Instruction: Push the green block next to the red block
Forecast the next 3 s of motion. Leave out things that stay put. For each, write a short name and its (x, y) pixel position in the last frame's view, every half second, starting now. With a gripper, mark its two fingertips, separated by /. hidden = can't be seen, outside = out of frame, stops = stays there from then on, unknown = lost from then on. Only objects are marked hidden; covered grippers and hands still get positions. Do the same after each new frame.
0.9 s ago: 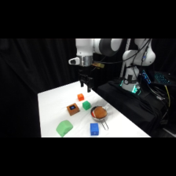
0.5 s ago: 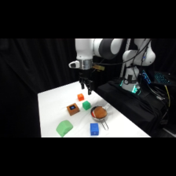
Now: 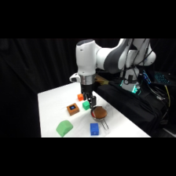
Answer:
green cube block: (86, 105) (86, 105) hidden hidden (86, 103) (84, 99) (84, 99)
black robot gripper: (85, 100)/(92, 109) (88, 111)/(92, 116) (89, 116)/(91, 119) (89, 116)/(90, 117) (87, 112)/(87, 113) (82, 105)/(83, 106) (80, 102)/(81, 103)

